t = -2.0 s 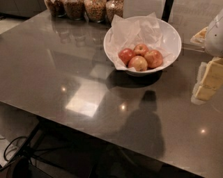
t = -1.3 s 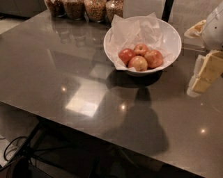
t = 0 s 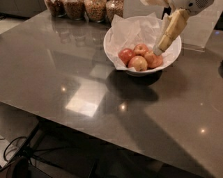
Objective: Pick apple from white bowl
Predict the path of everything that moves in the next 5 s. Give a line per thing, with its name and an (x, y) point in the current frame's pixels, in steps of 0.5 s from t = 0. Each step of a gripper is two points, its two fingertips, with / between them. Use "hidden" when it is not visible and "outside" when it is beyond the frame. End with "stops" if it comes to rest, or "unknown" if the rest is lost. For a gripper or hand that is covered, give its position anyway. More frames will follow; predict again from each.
robot gripper: (156, 52)/(141, 1) (148, 53)/(147, 1) (143, 54)/(151, 3) (144, 54)/(155, 5) (150, 50)/(163, 6) (154, 48)/(168, 7) (156, 49)/(168, 7) (159, 54)/(171, 18) (157, 59)/(166, 22) (157, 65)/(162, 28) (155, 68)/(158, 33)

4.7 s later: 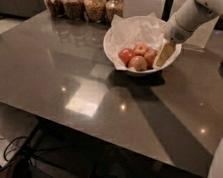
red apple: (153, 59) (153, 59) (153, 59) (153, 58) (153, 57) (154, 56) (162, 48) (169, 40) stops
red-yellow apple: (138, 64) (138, 64) (138, 64) (138, 64) (138, 63) (138, 64) (141, 64) (145, 64) stops
small red apple: (141, 51) (141, 51) (141, 51) (141, 50) (140, 49) (143, 51) (144, 48) (143, 44) stops
white paper liner: (138, 43) (139, 43) (139, 43) (139, 43) (138, 43) (140, 43) (143, 40) (145, 37) stops
robot gripper: (156, 67)/(160, 30) (154, 68)/(157, 34) (152, 68)/(155, 37) (151, 67)/(152, 42) (150, 65)/(150, 48) (152, 65)/(151, 48) (160, 56)/(160, 37) (167, 47)/(168, 27) stops

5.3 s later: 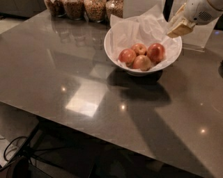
robot gripper: (167, 34)/(167, 29) (167, 35)/(167, 28) (166, 44)/(170, 19) (169, 51)/(174, 9) (170, 54)/(176, 6) (162, 54)/(167, 9) (146, 55)/(147, 15) (148, 57)/(146, 17) (149, 62)/(142, 23) (150, 65)/(143, 27) (145, 65)/(140, 30)

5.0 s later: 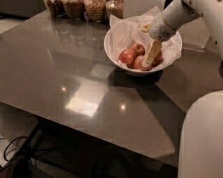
red apple: (153, 55) (153, 55) (153, 55) (152, 55) (151, 54) (150, 52) (149, 50) stops
red apple: (127, 58) (125, 55) (124, 55) (124, 54) (124, 52) (123, 49) (123, 47) (124, 47) stops
red-yellow apple: (142, 64) (140, 63) (139, 62) (138, 62) (137, 60) (136, 57) (135, 54) (135, 55) stops
small red apple: (137, 50) (136, 49) (136, 48) (136, 49) (136, 47) (136, 44) (136, 41) stops
white bowl: (143, 46) (143, 46) (143, 46) (143, 46) (143, 44) (142, 42) (141, 39) stops
white paper liner: (144, 42) (143, 40) (143, 40) (143, 40) (142, 38) (142, 36) stops
robot gripper: (145, 65)/(140, 30) (141, 68)/(136, 34) (139, 69)/(133, 39) (138, 69)/(133, 40) (137, 63)/(134, 40) (136, 55)/(135, 41) (136, 47)/(136, 41) (136, 50)/(135, 40) (136, 52)/(134, 38) (144, 59)/(140, 22) (144, 61)/(142, 26)

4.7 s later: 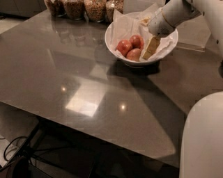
red apple: (147, 50) (148, 50) (149, 49) (149, 49) (149, 49) (150, 48) (152, 48) (153, 47) (154, 48) (149, 41) (145, 37)
red apple: (124, 48) (124, 48) (124, 48) (123, 47) (123, 47) (124, 47) (125, 48) (126, 49) (129, 49) stops
red-yellow apple: (135, 56) (135, 56) (134, 55) (134, 55) (134, 54) (134, 55) (135, 56) (136, 56) (141, 56) stops
small red apple: (136, 42) (136, 41) (136, 41) (136, 41) (136, 41) (137, 42) (138, 43) (139, 44) (139, 43) (139, 43) (142, 46)
robot gripper: (144, 59)/(140, 22) (144, 61)/(143, 28) (145, 61)/(143, 31) (145, 60)/(143, 33) (146, 58)/(143, 34) (148, 57)/(146, 36) (151, 55)/(149, 37) (152, 54)/(151, 38) (153, 55)/(152, 38) (146, 48)/(144, 30) (142, 44)/(139, 26)

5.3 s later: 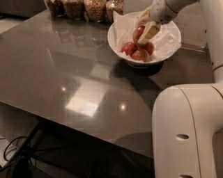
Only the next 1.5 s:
red apple: (142, 35) (139, 28) (136, 23) (136, 20)
robot gripper: (140, 43)/(136, 25) (136, 34)/(133, 16) (134, 29)/(131, 11) (133, 27)/(130, 8)

